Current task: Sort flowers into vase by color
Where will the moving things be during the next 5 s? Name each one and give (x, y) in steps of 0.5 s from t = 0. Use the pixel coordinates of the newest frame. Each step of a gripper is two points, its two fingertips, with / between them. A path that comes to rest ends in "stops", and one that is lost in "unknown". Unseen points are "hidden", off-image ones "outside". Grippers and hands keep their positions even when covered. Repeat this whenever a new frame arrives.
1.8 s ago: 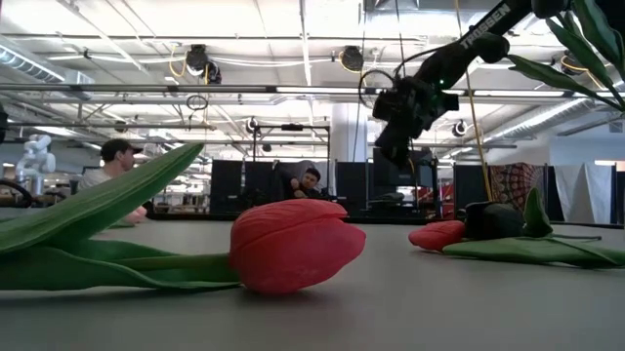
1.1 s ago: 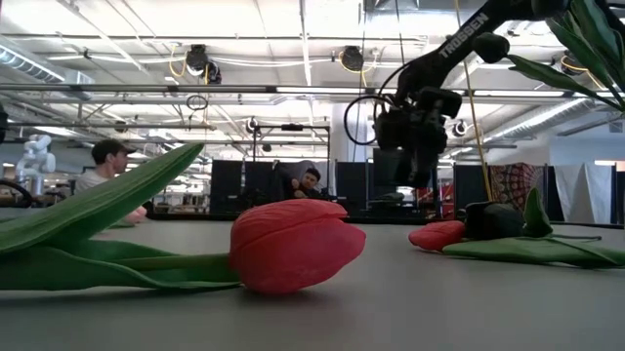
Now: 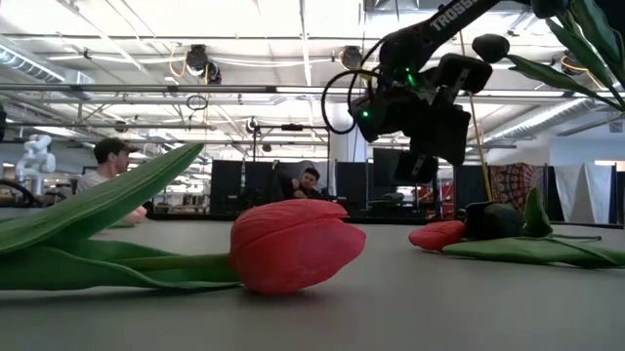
robot's right gripper: (457, 162)/(457, 162) (465, 161)/(465, 161) (470, 174)/(470, 174) (468, 184)/(468, 184) (492, 181)/(492, 181) (489, 197)/(489, 197) (548, 219)/(535, 225) (545, 221)/(503, 235) (548, 223)/(502, 238) (536, 228)/(516, 234) (527, 231)/(527, 231)

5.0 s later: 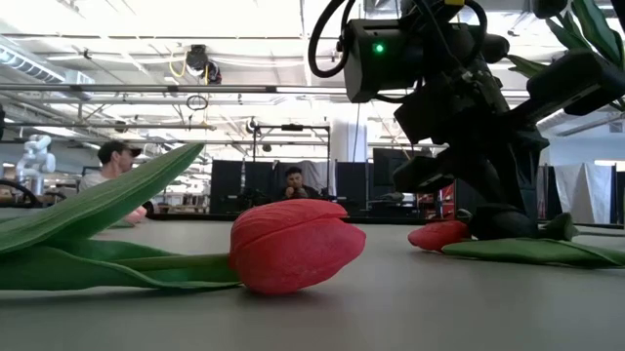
black tulip: (528, 225) (528, 225) (496, 198) (402, 139) (381, 101) (384, 78) (381, 46) (388, 22) (400, 15) (418, 13) (440, 18)
robot's right gripper: (527, 231)/(527, 231) (528, 231)/(528, 231) (491, 202)/(491, 202) (390, 137)/(390, 137) (361, 91)/(361, 91) (373, 79)/(372, 79) (359, 26)/(359, 26) outside outside outside outside

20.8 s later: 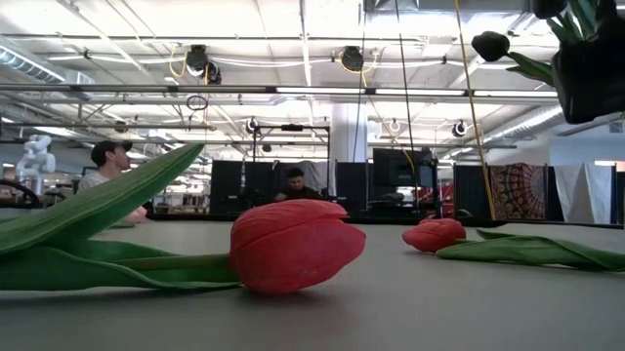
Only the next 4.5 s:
red tulip: (514, 247) (505, 223) (497, 200) (488, 136) hidden hidden hidden hidden hidden hidden

